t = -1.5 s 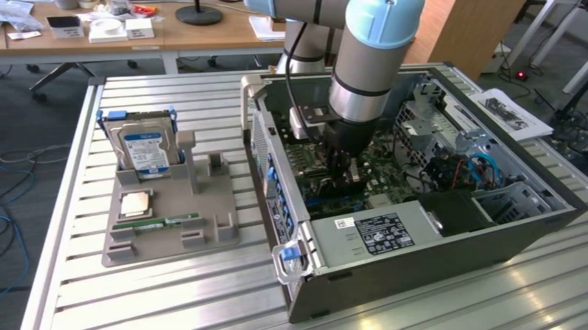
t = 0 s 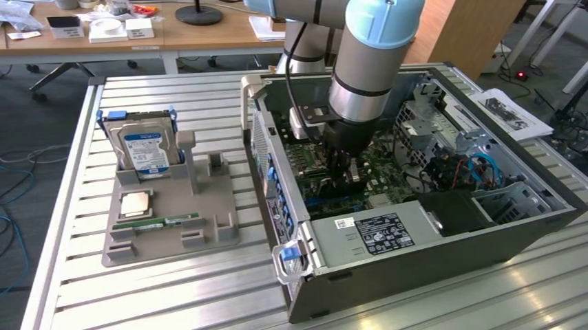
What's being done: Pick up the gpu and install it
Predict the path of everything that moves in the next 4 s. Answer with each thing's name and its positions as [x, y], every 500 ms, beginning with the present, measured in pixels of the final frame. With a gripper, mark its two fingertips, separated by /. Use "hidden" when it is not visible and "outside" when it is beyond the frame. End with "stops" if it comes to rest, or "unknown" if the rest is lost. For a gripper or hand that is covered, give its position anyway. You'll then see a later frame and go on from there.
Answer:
gripper: [329, 183]/[332, 190] [329, 183]/[332, 191] [328, 179]/[334, 194] [327, 176]/[335, 197] [327, 174]/[336, 195] [329, 168]/[337, 189] [331, 160]/[340, 181] [334, 151]/[343, 173] [337, 142]/[346, 163]

